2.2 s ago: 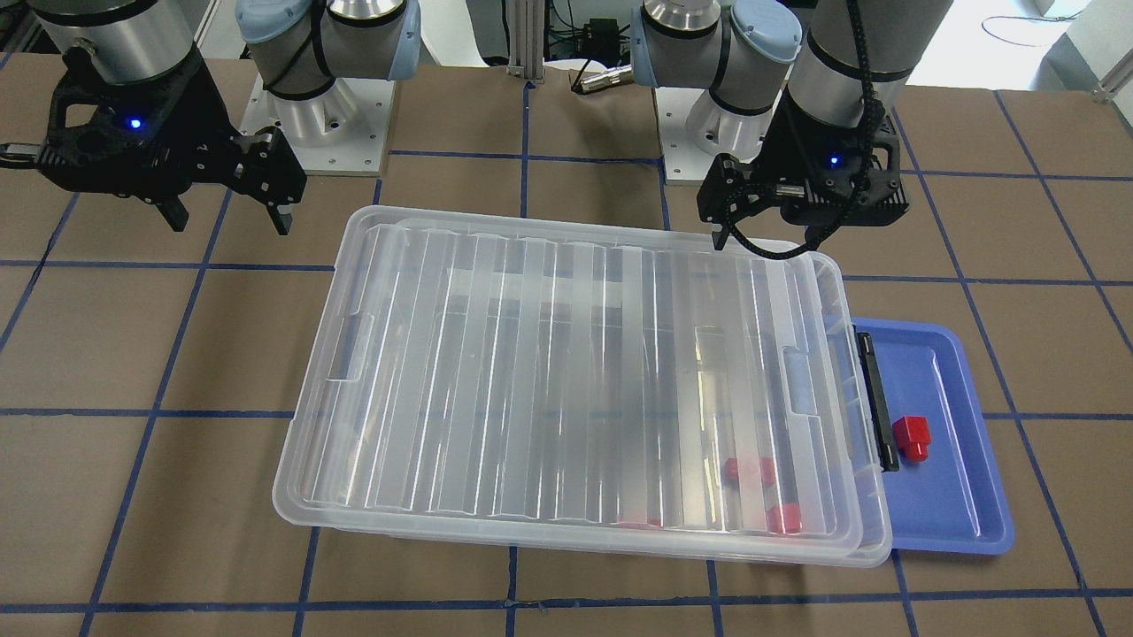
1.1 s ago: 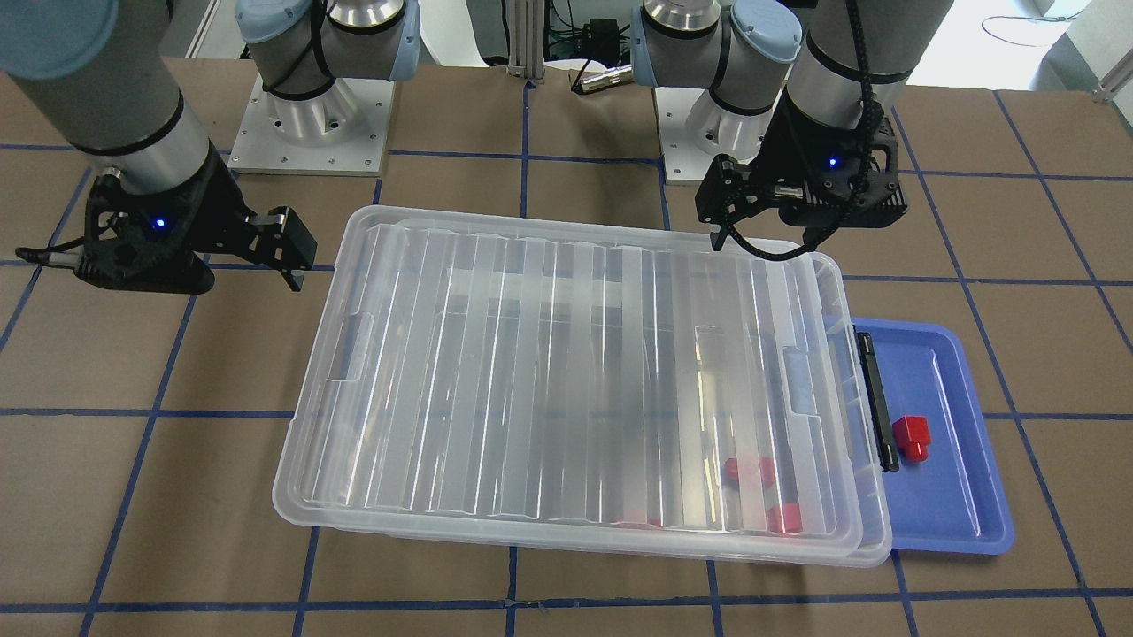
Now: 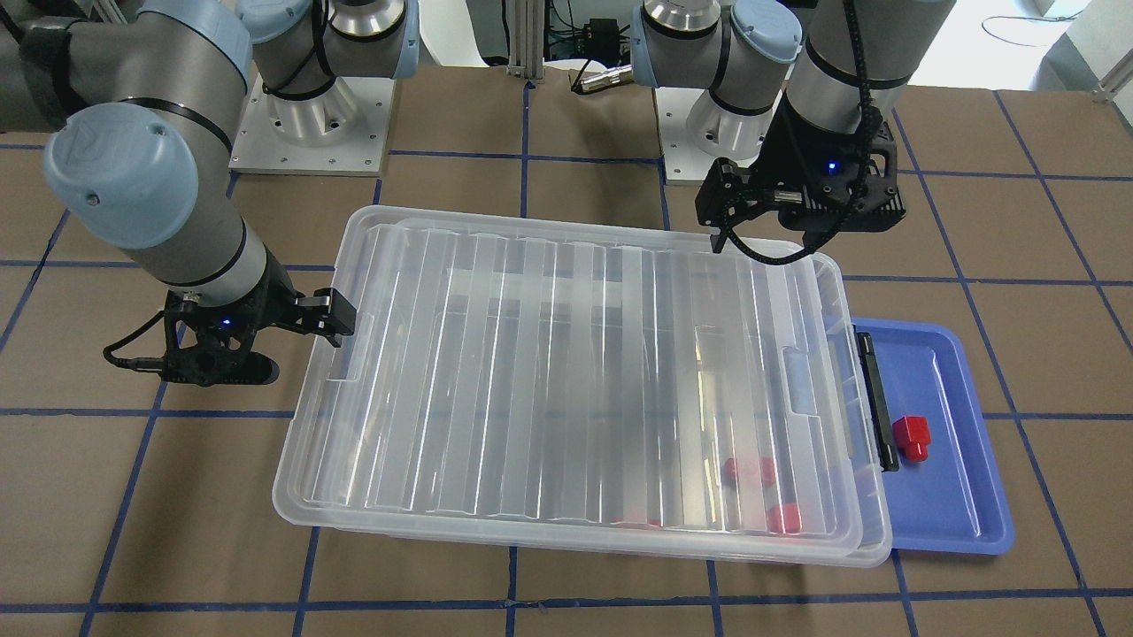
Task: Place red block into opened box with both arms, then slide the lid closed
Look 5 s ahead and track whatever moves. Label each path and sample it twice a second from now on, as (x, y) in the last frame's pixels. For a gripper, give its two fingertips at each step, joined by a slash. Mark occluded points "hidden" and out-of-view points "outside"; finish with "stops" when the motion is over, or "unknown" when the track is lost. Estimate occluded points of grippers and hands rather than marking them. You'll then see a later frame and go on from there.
clear plastic lid: (581, 379) (581, 379) (581, 379) (562, 376) (538, 374) (515, 371) (494, 370) (475, 368) (457, 367) (439, 366) (418, 365)
robot's right gripper: (333, 336)/(253, 335) (334, 342)/(255, 341) (332, 340)/(254, 339) (327, 340)/(250, 338) (300, 341)/(221, 341) (277, 340)/(197, 341) (260, 339)/(179, 343) (237, 339)/(155, 343) (213, 339)/(130, 345) (198, 337)/(114, 345) (181, 336)/(97, 346)

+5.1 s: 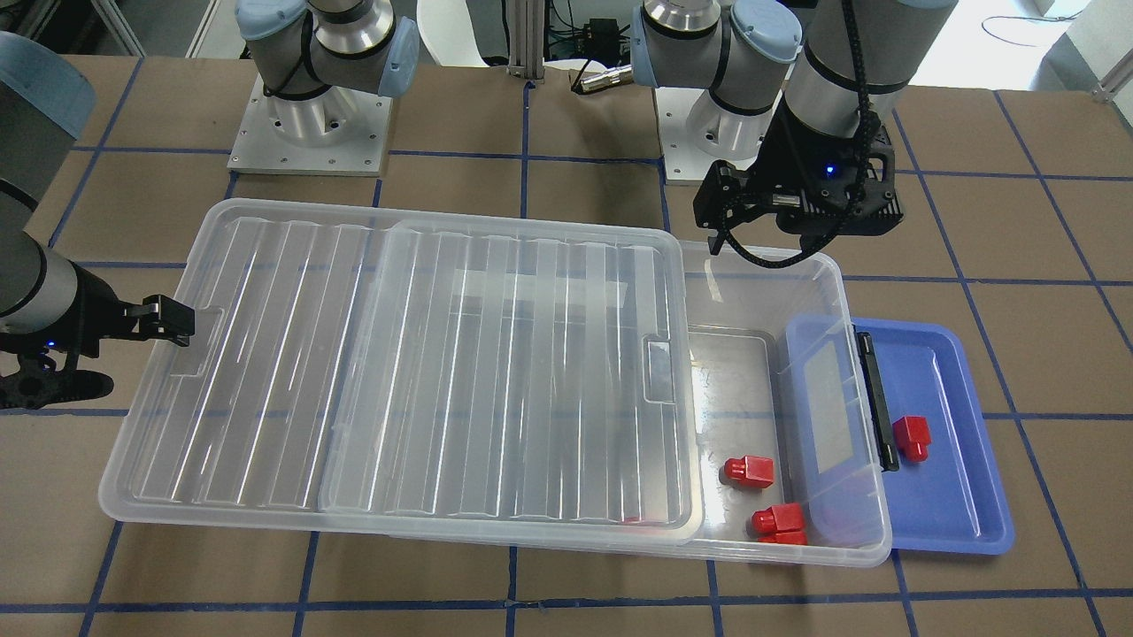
robot's left gripper: (799, 250)/(716, 249) (800, 250)/(716, 249) (803, 251)/(719, 250) (859, 255)/(776, 255) (942, 272)/(863, 269) (989, 335)/(918, 326) (975, 397)/(911, 390) (977, 412)/(915, 406) (959, 426)/(901, 421) (935, 432)/(883, 427) (918, 434)/(896, 432)
robot's right gripper: (181, 336)/(96, 346) (177, 336)/(92, 347) (167, 335)/(81, 346) (156, 334)/(69, 345) (114, 341)/(14, 348) (149, 324)/(44, 320) (199, 310)/(95, 302) (195, 282)/(91, 270) (238, 234)/(142, 226) (263, 220)/(174, 210) (261, 223)/(171, 213)

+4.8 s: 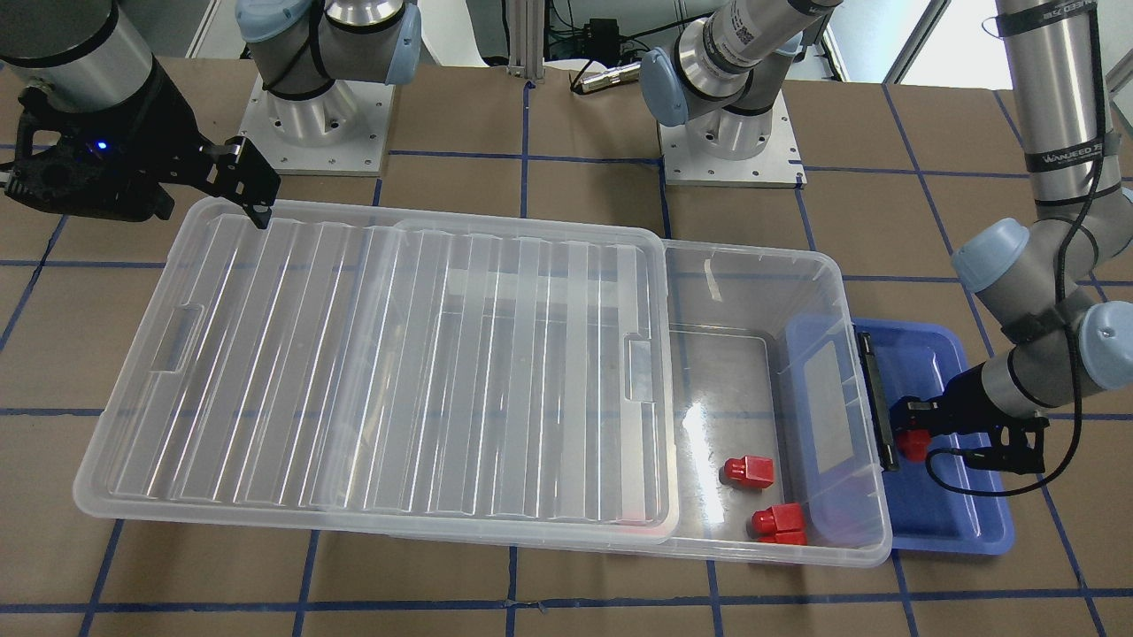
red block: (912, 437) (933, 416) (953, 395) (895, 393) (815, 395) (758, 398) (748, 402) (738, 406) stops
robot's left gripper: (922, 433)/(887, 430) (929, 432)/(908, 430) (960, 395)/(936, 392) (855, 371)/(828, 368) (788, 389)/(763, 386) (762, 391)/(739, 389) (748, 393)/(725, 393) (743, 396)/(720, 396) (769, 392)/(712, 391) (786, 336)/(715, 336) (808, 256)/(726, 256)
robot's right gripper: (262, 221)/(172, 212) (259, 224)/(169, 215) (257, 225)/(167, 216) (257, 226)/(167, 216) (255, 227)/(165, 217) (255, 227)/(165, 217) (255, 227)/(165, 217) (255, 226)/(165, 216) (255, 226)/(165, 216) (252, 226)/(162, 215) (184, 255)/(100, 237)

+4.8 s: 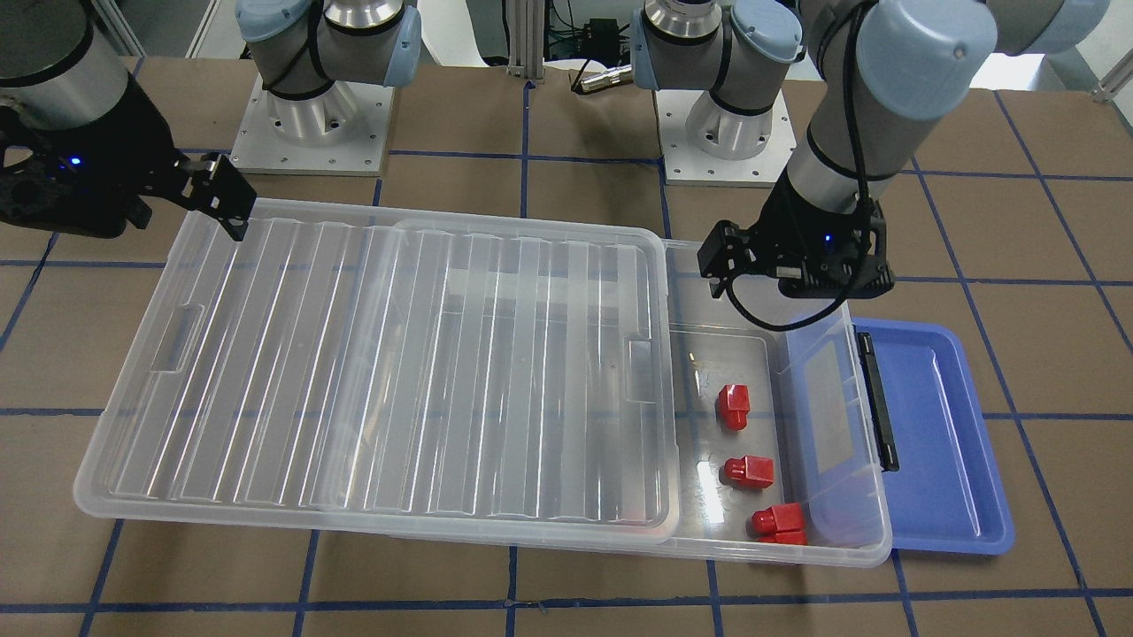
clear plastic lid: (393, 363) (393, 363) (393, 363) (393, 363) (394, 363) (415, 364) (449, 366) (486, 368) (519, 371) (549, 374) (567, 376)
robot's left gripper: (798, 282)/(719, 282) (821, 236)/(735, 236) (830, 230)/(742, 231) (833, 224)/(747, 224) (830, 220)/(745, 221) (827, 218)/(742, 219) stops
robot's right gripper: (227, 238)/(139, 225) (112, 297)/(30, 278) (99, 319)/(14, 304) (129, 317)/(48, 304) (135, 315)/(54, 305) (151, 317)/(69, 311) (180, 325)/(96, 324) (223, 341)/(137, 346) (253, 345)/(167, 353) (286, 345)/(202, 357) (305, 347)/(222, 361)

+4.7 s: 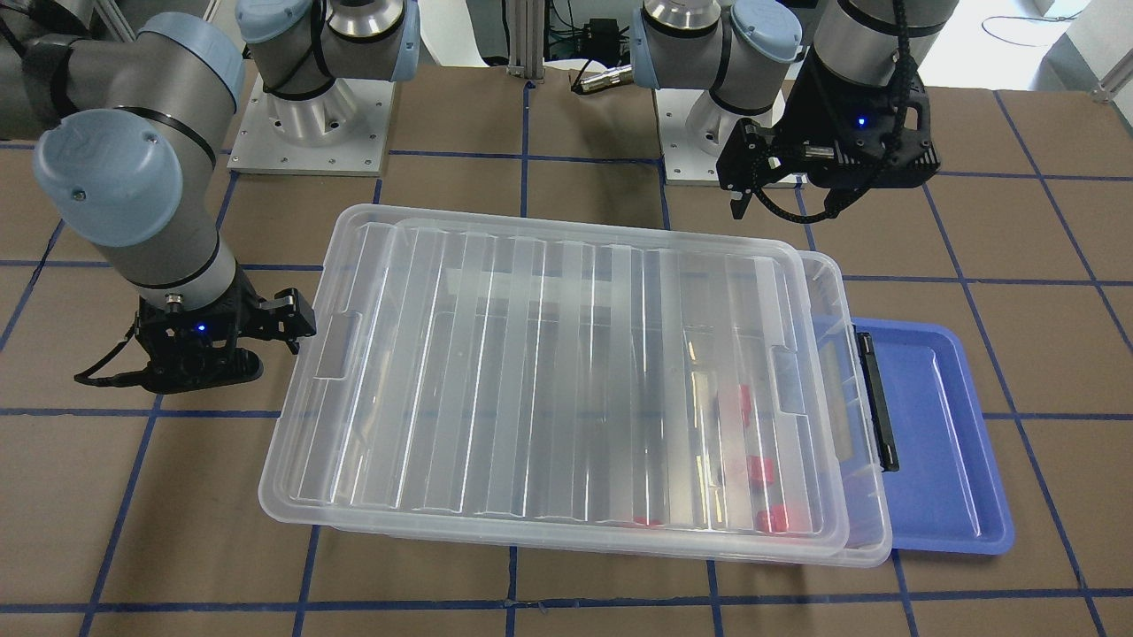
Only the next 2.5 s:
clear plastic lid: (559, 375) (571, 377) (582, 379) stops
robot's right gripper: (296, 346)/(212, 359) (306, 347)/(223, 361) (303, 350)/(218, 365) (254, 331)/(157, 341) (262, 286)/(170, 278) (309, 257)/(222, 240)

